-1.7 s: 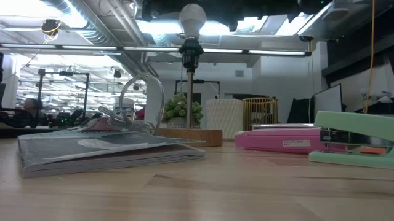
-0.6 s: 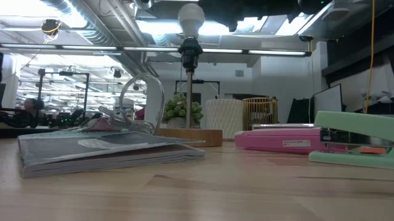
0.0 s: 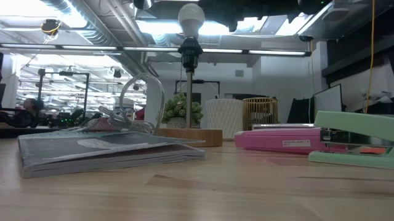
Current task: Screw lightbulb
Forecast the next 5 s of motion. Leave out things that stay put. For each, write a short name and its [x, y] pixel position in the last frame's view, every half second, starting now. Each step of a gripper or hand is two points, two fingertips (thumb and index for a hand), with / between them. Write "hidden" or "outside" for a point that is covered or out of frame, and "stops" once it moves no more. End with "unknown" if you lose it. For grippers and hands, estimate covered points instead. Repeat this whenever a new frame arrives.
left robot hand: [151, 1]/[140, 6] [166, 4]/[133, 12] [181, 7]/[127, 18] [181, 7]/[126, 18] [181, 6]/[127, 18] [180, 4]/[127, 16] [173, 2]/[128, 11] [167, 0]/[130, 7] [175, 2]/[131, 11] [180, 2]/[131, 13] [180, 2]/[131, 13]
robot's left gripper: outside [183, 11]/[187, 5] [177, 14]/[183, 9] [177, 14]/[182, 9] [177, 14]/[182, 9] [178, 10]/[183, 5] [178, 8]/[183, 2] outside [179, 3]/outside [178, 10]/[184, 6] [178, 10]/[184, 6]

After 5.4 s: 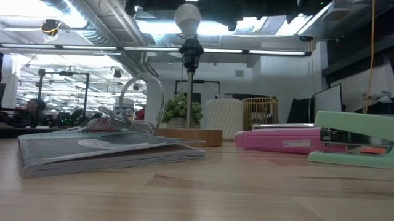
right robot hand: [231, 28]/[199, 10] [231, 21]/[207, 5] [230, 19]/[212, 3] [227, 19]/[212, 3] [222, 24]/[199, 8] [223, 25]/[200, 9] [225, 24]/[202, 9] stops
robot's left gripper: [179, 10]/[184, 6] [179, 10]/[184, 6] [179, 10]/[184, 6] [179, 10]/[184, 6] [179, 10]/[184, 6] [179, 10]/[184, 6] [180, 8]/[185, 4] [180, 7]/[185, 2] outside [186, 8]/[192, 2] [181, 11]/[187, 6]
robot's right gripper: [198, 5]/[199, 12] outside outside outside [188, 5]/[188, 7] [188, 7]/[189, 9] [193, 5]/[193, 7] stops

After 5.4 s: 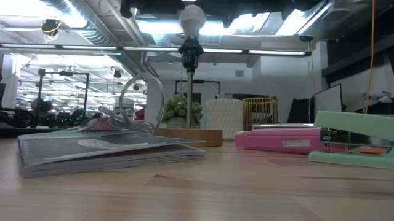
left robot hand: [182, 6]/[126, 15] [170, 4]/[125, 12] [159, 1]/[124, 9] [161, 4]/[124, 12] [173, 11]/[124, 19] [177, 11]/[123, 20] [182, 15]/[128, 25] [183, 19]/[130, 28] [179, 19]/[126, 26] [175, 18]/[123, 23] [169, 3]/[118, 12]
robot's left gripper: [177, 13]/[183, 9] [171, 15]/[177, 12] [167, 6]/[174, 3] [183, 5]/[184, 4] [181, 15]/[181, 15] [177, 16]/[177, 16] [185, 14]/[185, 14] [187, 16]/[187, 16] [182, 16]/[182, 16] [176, 20]/[177, 20] [171, 6]/[171, 6]

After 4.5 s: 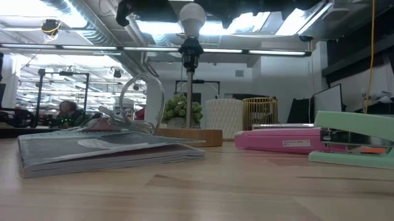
left robot hand: [175, 18]/[123, 23] [169, 3]/[118, 12] [182, 2]/[129, 16] [181, 8]/[129, 18] [176, 15]/[125, 20] [154, 0]/[119, 5] [165, 0]/[136, 13] [183, 7]/[128, 15] [179, 13]/[126, 16] [179, 13]/[126, 17] [183, 9]/[129, 17]
robot's left gripper: [176, 20]/[177, 20] [171, 6]/[171, 6] [187, 1]/[187, 0] [184, 10]/[184, 10] [177, 16]/[177, 15] outside outside [184, 9]/[184, 9] [179, 15]/[179, 15] [175, 21]/[176, 21] outside

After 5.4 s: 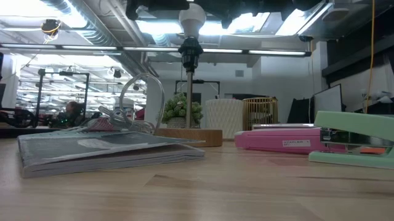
left robot hand: [187, 6]/[132, 17] [179, 10]/[125, 17] [176, 20]/[127, 21] [169, 10]/[130, 15] [167, 1]/[134, 12] [186, 8]/[133, 17] [182, 11]/[128, 16] [176, 13]/[123, 14] [171, 2]/[122, 6] [165, 0]/[135, 10] [171, 0]/[135, 13]
robot's left gripper: [188, 7]/[188, 7] [180, 13]/[180, 13] [178, 23]/[178, 23] outside [191, 2]/[191, 2] [186, 12]/[186, 12] [183, 15]/[183, 14] [175, 19]/[175, 19] [176, 5]/[176, 5] [188, 2]/[188, 2] [188, 7]/[188, 7]

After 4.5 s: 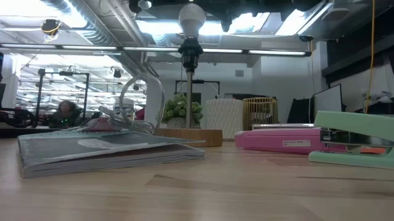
left robot hand: [165, 0]/[135, 10] [171, 0]/[135, 13] [171, 0]/[135, 13] [171, 0]/[135, 13] [171, 0]/[135, 13] [172, 0]/[135, 13] [175, 1]/[134, 13] [179, 2]/[132, 14] [184, 4]/[129, 15] [179, 7]/[126, 15] [177, 15]/[126, 18]
robot's left gripper: [188, 2]/[188, 2] [188, 7]/[188, 7] [188, 8]/[188, 8] [188, 8]/[188, 8] [188, 8]/[188, 8] [188, 8]/[188, 8] [188, 3]/[188, 3] outside [186, 5]/[186, 5] [180, 10]/[180, 10] [178, 20]/[178, 20]
robot's right gripper: [194, 2]/[194, 5] [194, 1]/[194, 4] outside/[196, 2] [197, 12]/[197, 14] [196, 7]/[196, 9] stops

